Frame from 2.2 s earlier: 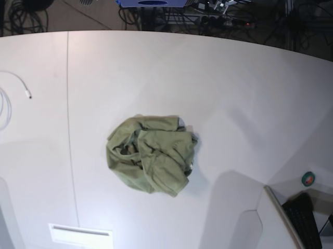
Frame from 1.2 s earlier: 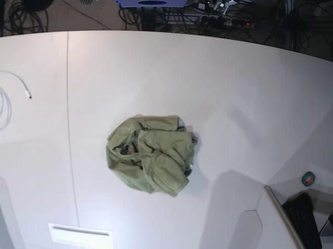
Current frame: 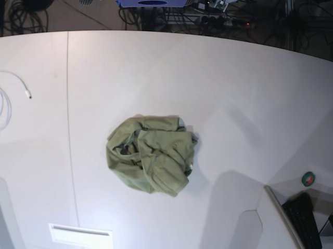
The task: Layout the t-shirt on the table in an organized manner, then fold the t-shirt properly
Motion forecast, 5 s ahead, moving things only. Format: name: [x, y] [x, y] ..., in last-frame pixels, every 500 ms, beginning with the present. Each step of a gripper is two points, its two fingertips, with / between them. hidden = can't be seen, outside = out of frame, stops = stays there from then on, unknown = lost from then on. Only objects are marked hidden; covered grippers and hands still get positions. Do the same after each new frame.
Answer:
robot's left gripper: [217, 1]/[217, 1] [219, 4]/[218, 4] [218, 4]/[218, 4] [218, 5]/[218, 5] [218, 6]/[218, 6] [218, 5]/[218, 5] [218, 6]/[218, 6] [213, 6]/[213, 6] stops

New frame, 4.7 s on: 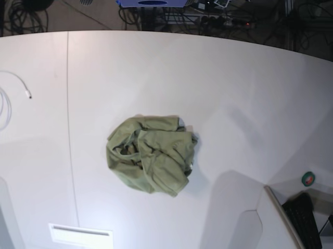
robot's left gripper: [213, 6]/[213, 6] [212, 6]/[212, 6] [212, 6]/[212, 6] [212, 6]/[212, 6] [212, 6]/[212, 6] [225, 16]/[225, 16] [216, 11]/[216, 11] stops
robot's right gripper: outside outside outside outside outside [87, 1]/[86, 1] [89, 2]/[89, 2] [88, 1]/[88, 1] [88, 2]/[87, 2] outside outside

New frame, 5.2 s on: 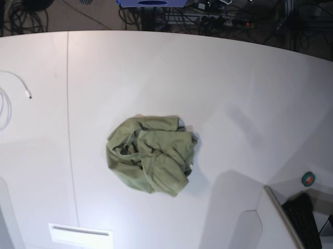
green t-shirt: [152, 154] [152, 154] [152, 154] [152, 154] [152, 154] [152, 154] [146, 148] [121, 136] [94, 128] [82, 124] [80, 123]
robot's left gripper: [214, 9]/[213, 8] [216, 17]/[216, 17] [221, 67]/[221, 67] [254, 104]/[254, 104] [270, 105]/[265, 106] [274, 107]/[257, 110] [263, 122]/[245, 124] [202, 163]/[182, 158] [232, 127]/[225, 126] [243, 109]/[243, 109] [237, 105]/[237, 105]
robot's right gripper: outside outside [52, 58]/[51, 58] [97, 144]/[81, 148] [158, 161]/[139, 172] [154, 163]/[147, 167] [127, 171]/[126, 171] [76, 157]/[75, 158] [25, 123]/[25, 123] [73, 139]/[53, 144] [102, 145]/[85, 151]

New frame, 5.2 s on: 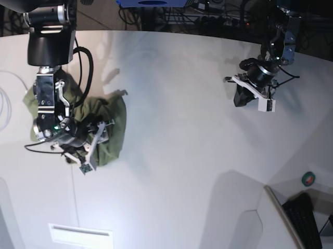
green t-shirt: [79, 123] [79, 121] [134, 136] [133, 135] [132, 133] [131, 132] [131, 132] [131, 132] [130, 136] [129, 144] [127, 152]
robot's left gripper: [237, 105]/[237, 105] [238, 108]/[238, 108] [244, 108]/[243, 108] [244, 108]/[242, 108] [251, 109]/[231, 108] [250, 116]/[230, 115] [251, 116]/[231, 115] [231, 121]/[211, 119] [202, 166]/[181, 159] [165, 174]/[144, 164] [164, 176]/[163, 176]
robot's right gripper: [106, 144]/[89, 149] [115, 137]/[115, 137] [126, 184]/[126, 185] [89, 180]/[77, 181] [64, 113]/[45, 113] [70, 88]/[56, 82] [87, 94]/[74, 88] [91, 86]/[91, 86] [91, 86]/[91, 86] [88, 86]/[88, 86] [66, 87]/[66, 87]

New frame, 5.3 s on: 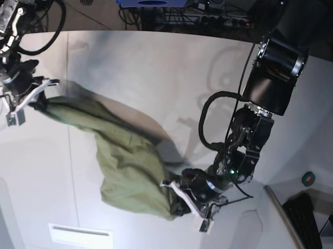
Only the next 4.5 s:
green t-shirt: [126, 157] [129, 171] [132, 203] [104, 240] [117, 208] [137, 170] stops
robot's left gripper: [175, 209]/[175, 209] outside outside outside [198, 217]/[198, 217] [186, 146]/[186, 146] [200, 156]/[175, 151] [191, 198]/[191, 198] [175, 174]/[175, 174] [183, 151]/[183, 150]
robot's right gripper: [42, 111]/[42, 111] [25, 134]/[25, 134] [4, 206]/[3, 206] outside [24, 178]/[23, 178] [38, 150]/[38, 150] [31, 169]/[19, 167] [67, 143]/[67, 143] [105, 129]/[105, 129] [74, 112]/[74, 112]

